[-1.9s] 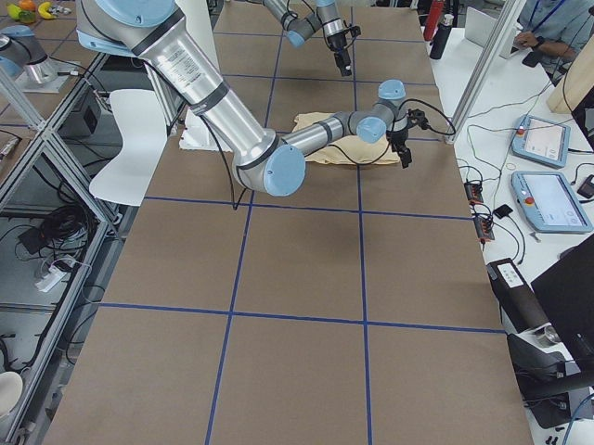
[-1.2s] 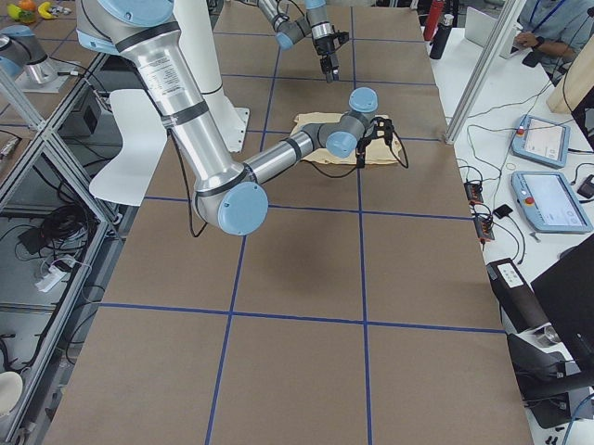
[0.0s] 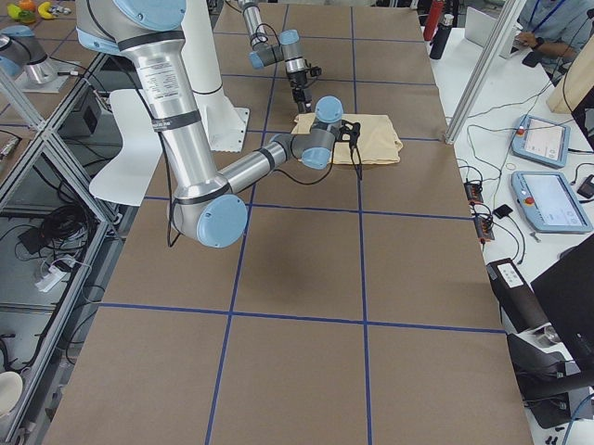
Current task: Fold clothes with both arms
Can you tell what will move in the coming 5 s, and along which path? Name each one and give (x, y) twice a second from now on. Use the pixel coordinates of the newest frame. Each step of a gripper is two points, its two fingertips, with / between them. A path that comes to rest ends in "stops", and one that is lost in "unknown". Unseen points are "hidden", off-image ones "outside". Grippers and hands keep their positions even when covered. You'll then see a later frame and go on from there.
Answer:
robot's right gripper: (332, 135)/(327, 157) (332, 134)/(327, 156) (331, 135)/(326, 157) (330, 135)/(325, 157) (318, 131)/(311, 151) (306, 132)/(298, 150) (303, 134)/(294, 151) (302, 134)/(293, 149) (304, 137)/(296, 152) (304, 141)/(295, 155) (303, 142)/(295, 155)

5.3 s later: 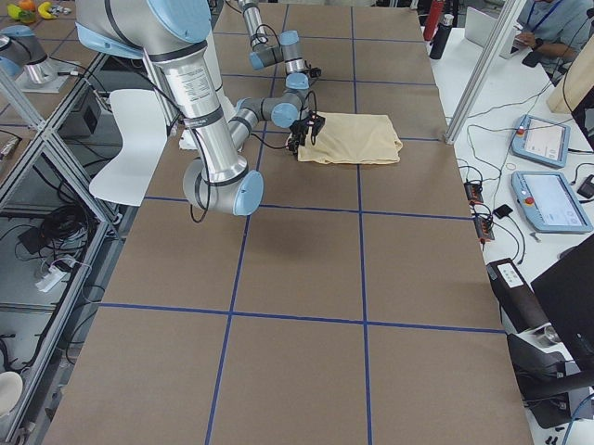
pale yellow shirt: (346, 138) (346, 138) (341, 139) (334, 139) (327, 140) (317, 138) (315, 136) (323, 136) (331, 136) stops
robot's left gripper: (305, 117)/(305, 117) (305, 117)/(305, 117) (305, 117)/(305, 117) (304, 116)/(304, 116) (286, 113)/(286, 113) (269, 109)/(269, 109) (272, 103)/(273, 103) (299, 94)/(299, 94) (327, 97)/(327, 97) (337, 97)/(337, 97) (341, 105)/(343, 105)
robot's right gripper: (303, 144)/(295, 155) (301, 147)/(296, 154) (299, 150)/(298, 150) (295, 148)/(294, 149) (279, 142)/(279, 143) (264, 139)/(264, 140) (277, 131)/(276, 132) (303, 125)/(302, 126) (329, 123)/(328, 124) (347, 131)/(347, 132) (351, 132)/(350, 135)

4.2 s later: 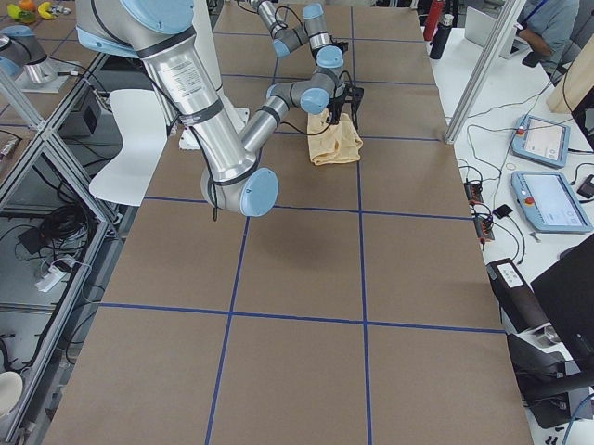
robot's left gripper: (332, 96)/(332, 96) (338, 99)/(338, 99) (341, 105)/(346, 105) (346, 93)/(356, 92) (342, 85)/(352, 83) (338, 82)/(348, 80) (337, 82)/(347, 80) (337, 82)/(347, 81) (337, 82)/(347, 81) (338, 82)/(347, 80) (341, 70)/(347, 70)
robot's right gripper: (336, 124)/(336, 125) (349, 132)/(349, 134) (353, 131)/(350, 137) (361, 122)/(354, 140) (339, 119)/(333, 136) (319, 121)/(319, 135) (323, 125)/(326, 138) (336, 126)/(339, 138) (354, 127)/(356, 140) (368, 129)/(372, 141) (379, 126)/(383, 140)

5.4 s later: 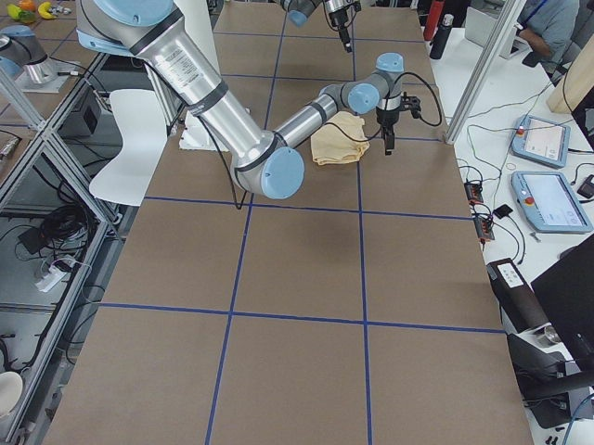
robot's left gripper: (347, 51)/(349, 53) (362, 21)/(359, 29) outside/(363, 9) outside/(356, 6) outside outside outside stops
robot's right gripper: (384, 138)/(388, 154) (388, 176)/(395, 195) (382, 223)/(389, 246) (366, 259)/(369, 286) (340, 279)/(340, 310) (317, 288)/(314, 320) (312, 280)/(308, 312) (306, 273)/(302, 305) (305, 284)/(302, 317) stops

